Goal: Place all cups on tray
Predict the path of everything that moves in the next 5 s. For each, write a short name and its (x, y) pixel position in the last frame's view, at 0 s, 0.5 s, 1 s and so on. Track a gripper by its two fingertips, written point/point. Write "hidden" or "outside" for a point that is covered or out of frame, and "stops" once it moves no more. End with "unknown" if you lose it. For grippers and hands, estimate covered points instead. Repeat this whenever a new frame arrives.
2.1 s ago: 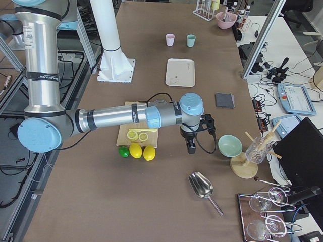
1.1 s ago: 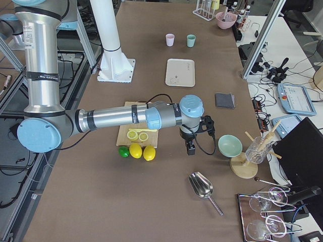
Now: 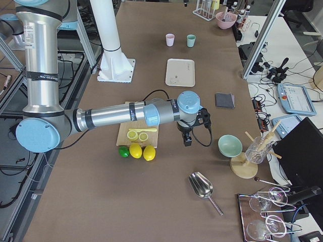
pink cup: (170, 40) (170, 40) (170, 40) (170, 40) (171, 41) (171, 41) (174, 46) (177, 53) hidden hidden hidden
cream white cup: hidden hidden (167, 112) (167, 112) (167, 112) (167, 112) (169, 108) (172, 102) (173, 87) (175, 77) (175, 77)
left gripper (near arm): (188, 146)/(188, 144) (183, 137)/(183, 135) (178, 129)/(178, 127) (174, 124)/(175, 121) (173, 123)/(174, 120) (172, 121)/(173, 118) (173, 115)/(175, 113) (174, 107)/(177, 105) (174, 90)/(177, 89) (175, 79)/(177, 78) (175, 78)/(176, 77)
right gripper (far arm): (185, 7)/(185, 6) (179, 20)/(179, 18) (174, 30)/(174, 29) (171, 36)/(171, 34) (171, 37)/(171, 35) (171, 39)/(171, 37) (174, 44)/(174, 42) (178, 50)/(177, 48) (176, 53)/(176, 51) (177, 52)/(177, 50) (185, 43)/(185, 41)

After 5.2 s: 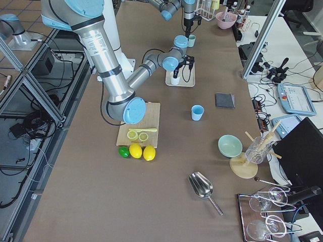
green cup: (191, 41) (191, 41) (191, 41) (193, 41) (194, 47) (192, 53) (189, 57) hidden hidden hidden hidden
blue cup: (197, 112) (197, 112) (197, 112) (197, 112) (197, 112) (196, 105) (195, 95) (194, 88) (192, 83) (190, 77) (189, 76)
left gripper (near arm): (175, 78)/(176, 77) (182, 84)/(183, 82) (187, 89)/(188, 87) (191, 95)/(192, 93) (201, 116)/(202, 113) (201, 111)/(202, 109) (197, 100)/(200, 98) (194, 91)/(197, 89) (192, 84)/(194, 83) (190, 78)/(192, 76) (193, 94)/(194, 92)
right gripper (far arm): (187, 40)/(187, 38) (192, 39)/(192, 37) (193, 39)/(193, 37) (194, 38)/(194, 36) (195, 45)/(195, 43) (192, 50)/(192, 48) (189, 54)/(189, 52) (189, 53)/(189, 51) (190, 46)/(190, 43) (191, 38)/(191, 36) (190, 28)/(190, 26)

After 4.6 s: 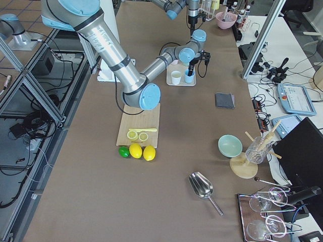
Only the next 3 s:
left gripper (near arm): (189, 76)/(191, 75) (194, 99)/(195, 98) (198, 123)/(199, 121) (198, 142)/(198, 140) (192, 156)/(192, 154) (191, 160)/(191, 158) (190, 161)/(190, 159)
right gripper (far arm): (192, 37)/(192, 35) (189, 25)/(189, 23) (186, 14)/(186, 12) (185, 8)/(185, 6) outside outside outside

